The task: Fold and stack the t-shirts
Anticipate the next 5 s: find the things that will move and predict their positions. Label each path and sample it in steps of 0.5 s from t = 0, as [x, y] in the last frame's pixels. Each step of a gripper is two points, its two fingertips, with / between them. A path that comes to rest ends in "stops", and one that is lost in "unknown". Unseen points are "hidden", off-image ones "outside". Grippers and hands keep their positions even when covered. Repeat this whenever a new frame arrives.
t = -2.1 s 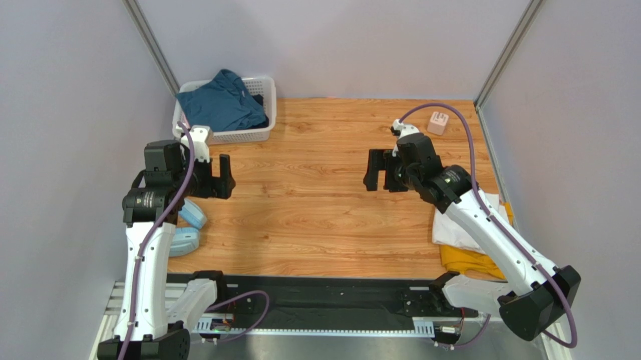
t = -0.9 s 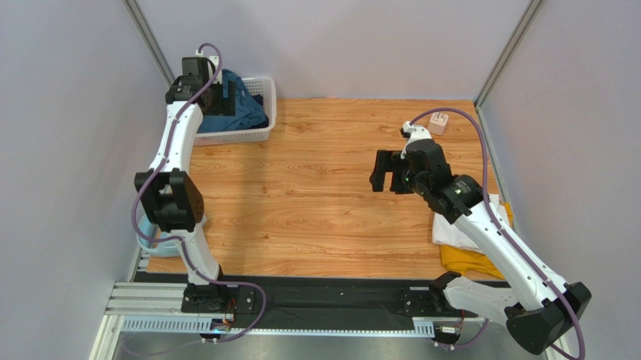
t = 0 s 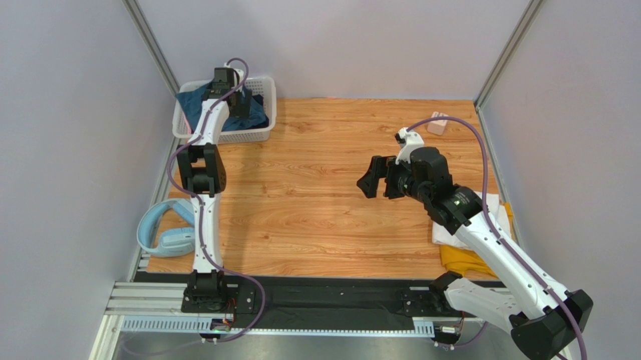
teal blue t-shirt: [222, 108] [221, 107] [234, 83] [262, 109] [305, 178] [352, 178] [333, 207] [301, 231] [292, 234] stops
robot's left gripper: [219, 112]/[243, 115] [234, 116]/[234, 116] [229, 85]/[229, 85] [218, 31]/[218, 31] [307, 131]/[307, 131] [349, 147]/[349, 147] [301, 155]/[301, 155] [249, 187]/[256, 192] [243, 175]/[264, 191] [280, 198]/[294, 219] [297, 213]/[304, 239]
robot's right gripper: [358, 184]/[384, 180] [355, 185]/[380, 181] [358, 187]/[383, 181] [367, 195]/[392, 187] [377, 196]/[402, 189] [385, 193]/[410, 188] [379, 195]/[404, 191] [370, 216]/[395, 212] [365, 234]/[391, 237] [362, 237]/[389, 240] [357, 234]/[383, 238]

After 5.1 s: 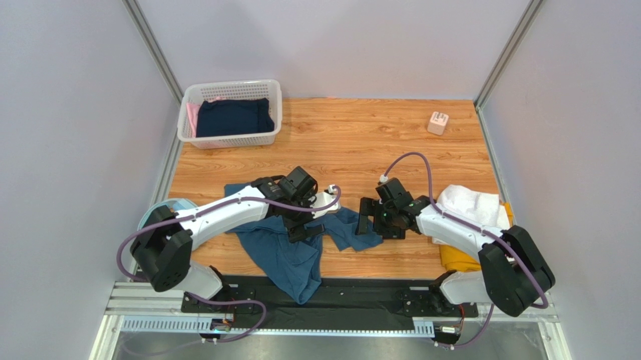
teal blue t-shirt: [291, 234] [290, 234] [287, 231] [318, 212] [351, 214] [323, 238] [327, 214] [334, 212] [338, 218] [335, 151] [295, 268]
robot's left gripper: [297, 213]/[304, 239] [296, 215]/[301, 232] [288, 192]/[288, 192] [277, 156]/[277, 156] [231, 165]/[231, 165] [222, 174]/[222, 174] [195, 140]/[195, 140] [188, 181]/[188, 181] [239, 155]/[239, 155] [175, 89]/[175, 89] [138, 188]/[138, 188]
robot's right gripper: [356, 234]/[382, 237] [364, 235]/[368, 236] [367, 223]/[367, 224] [386, 177]/[386, 177] [489, 164]/[489, 164] [470, 168]/[470, 168] [527, 162]/[527, 162] [522, 171]/[522, 171] [445, 122]/[445, 122] [511, 91]/[511, 91] outside

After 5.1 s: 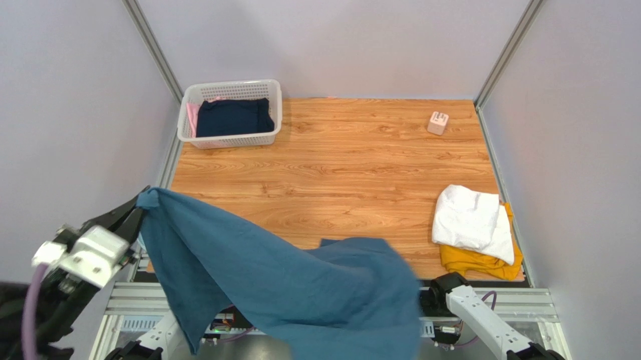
teal blue t-shirt: [288, 289] [267, 281] [271, 283] [272, 284] [272, 284] [272, 284] [273, 282] [296, 249] [316, 223] stops
robot's left gripper: [156, 184]/[156, 184] [220, 168]/[220, 168] [221, 157]/[221, 157] [218, 155]/[218, 155] [224, 153]/[224, 153] [225, 152]/[225, 152] [225, 149]/[225, 149] [226, 149]/[226, 149] [231, 149]/[231, 149] [235, 158]/[235, 158] [237, 158]/[237, 158]
robot's right gripper: outside [373, 177]/[381, 176] [301, 289]/[311, 268] [285, 308]/[295, 282] [316, 301]/[331, 279] [319, 300]/[333, 282] [328, 292]/[328, 292] [361, 213]/[361, 213] [372, 184]/[396, 187] [334, 258]/[358, 239] [324, 306]/[340, 282]

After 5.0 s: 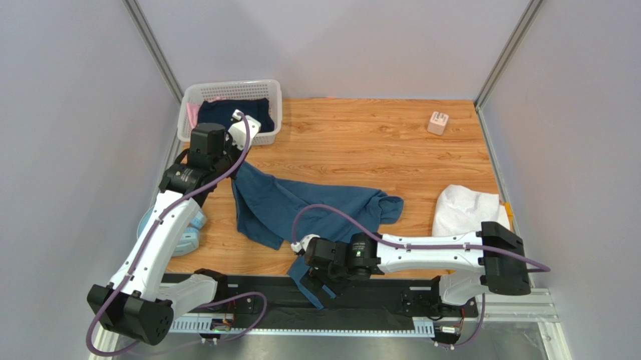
teal blue t-shirt: [316, 224] [316, 224] [316, 224] [316, 224] [316, 224] [316, 224] [315, 224] [294, 212] [288, 227] [339, 203] [274, 207]
robot's left gripper: [237, 158]/[237, 158] [237, 161]/[237, 161] [236, 162]/[236, 162] [236, 163]/[236, 163] [235, 163]/[235, 163] [234, 162]/[234, 162] [234, 163]/[234, 163] [212, 145]/[212, 145] [183, 193]/[183, 193] [196, 152]/[196, 152] [204, 148]/[204, 148]
robot's right gripper: [325, 304]/[341, 281] [319, 307]/[332, 285] [318, 307]/[331, 286] [313, 314]/[325, 291] [314, 317]/[324, 297] [319, 314]/[324, 305] [321, 307]/[322, 307] [349, 222]/[349, 222] [363, 222]/[363, 222] [549, 94]/[549, 94] [499, 92]/[499, 92]

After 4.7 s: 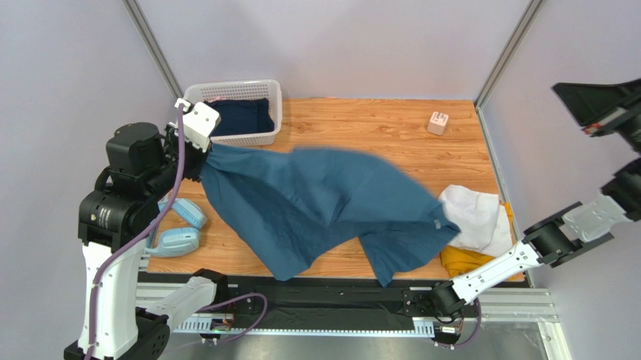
teal blue t-shirt: [327, 207] [232, 207] [244, 211] [252, 211] [250, 213] [249, 214] [249, 214] [249, 214] [249, 214] [264, 207] [294, 195]
robot's left gripper: [206, 144]/[206, 144] [202, 151]/[202, 151] [206, 158]/[206, 158] [209, 165]/[209, 165] [207, 165]/[207, 165] [209, 159]/[209, 159] [208, 161]/[208, 161] [207, 161]/[207, 161] [207, 161]/[207, 161] [205, 160]/[205, 160] [190, 145]/[190, 145]
robot's right gripper: [547, 88]/[547, 88] [487, 80]/[487, 80] [543, 6]/[543, 11] [552, 39]/[623, 60] [309, 191]/[332, 168] [301, 262]/[317, 235] [274, 244]/[288, 220] [273, 230]/[286, 212] [277, 232]/[280, 227] [293, 213]/[293, 213] [369, 142]/[369, 142]

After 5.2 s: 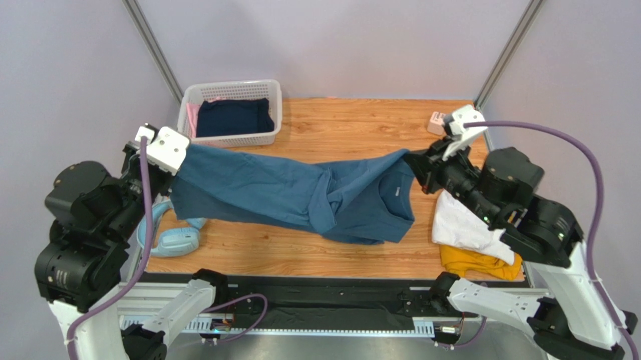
teal blue t-shirt: [301, 194] [315, 215] [341, 211] [332, 206] [330, 213] stops
robot's left gripper: [174, 141]/[174, 141] [182, 159]/[182, 159] [237, 170]/[237, 170] [241, 145]/[241, 145] [237, 179]/[237, 179] [227, 176]/[248, 192] [238, 183]/[254, 196] [229, 195]/[250, 211] [222, 186]/[237, 196] [219, 183]/[239, 195] [225, 184]/[241, 194]
robot's right gripper: [407, 154]/[407, 153] [452, 152]/[453, 152] [430, 138]/[430, 138] [419, 133]/[419, 133] [416, 181]/[419, 182] [394, 167]/[422, 173] [364, 176]/[389, 177] [346, 173]/[368, 175] [342, 169]/[358, 170] [353, 169]/[353, 169] [358, 147]/[358, 147]

